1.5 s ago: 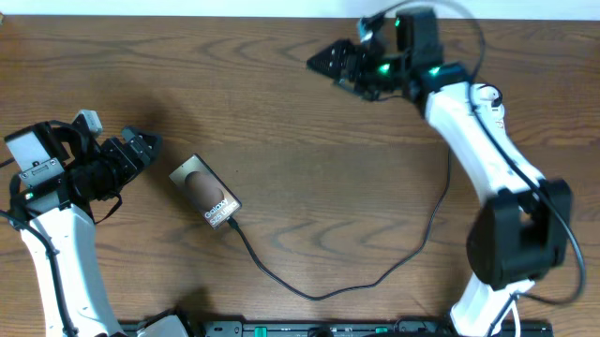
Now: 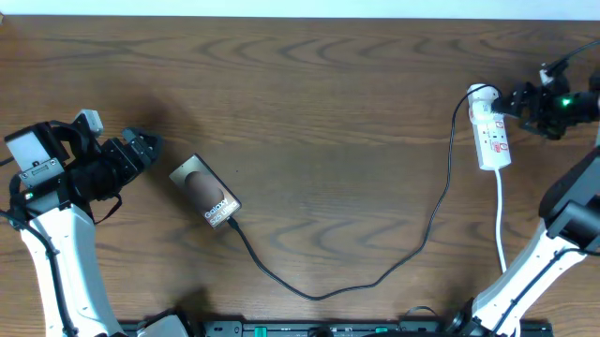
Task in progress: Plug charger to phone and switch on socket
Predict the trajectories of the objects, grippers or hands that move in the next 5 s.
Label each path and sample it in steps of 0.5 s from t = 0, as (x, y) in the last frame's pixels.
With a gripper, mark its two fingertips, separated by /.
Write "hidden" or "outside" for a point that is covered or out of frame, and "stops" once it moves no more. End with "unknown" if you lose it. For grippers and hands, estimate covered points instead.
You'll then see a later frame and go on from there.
robot's right gripper: (494, 108)/(521, 124) (488, 112)/(515, 127) (480, 103)/(506, 115) (480, 105)/(508, 118) (475, 106)/(500, 120) (474, 105)/(499, 119) (472, 105)/(497, 120) (479, 108)/(501, 125) (524, 83)/(561, 111) (563, 75)/outside (569, 80)/outside

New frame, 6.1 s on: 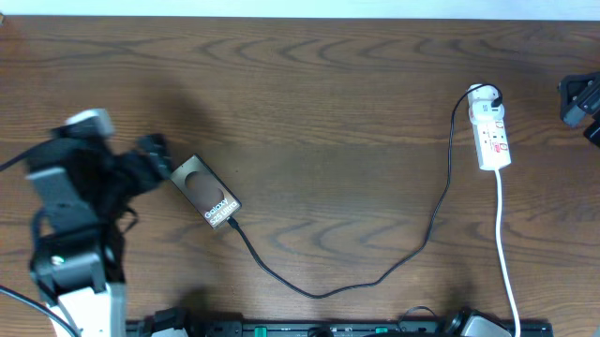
robot's left gripper: (123, 153)/(168, 137) (126, 161)/(179, 152) (133, 183)/(180, 176) (145, 197)/(189, 189) stops
robot's right gripper: (568, 81)/outside (568, 81)/outside (568, 81)/outside (568, 81)/outside (568, 81)/outside (568, 81)/outside (567, 81)/outside (535, 60)/(589, 85) (469, 81)/(523, 84) (461, 139)/(513, 141) (454, 173)/(503, 176)

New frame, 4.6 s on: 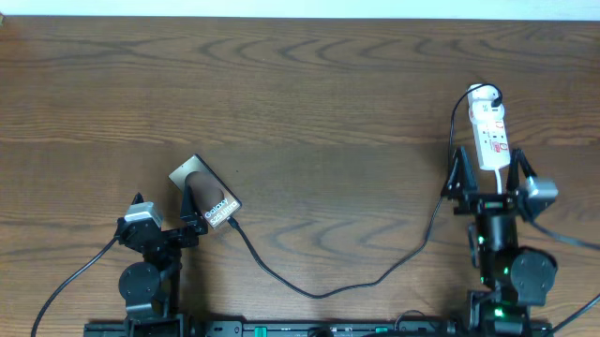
robot's right gripper: (460, 149)/(512, 150) (453, 177)/(502, 180) (461, 182)/(499, 199) (449, 186)/(497, 195) stops

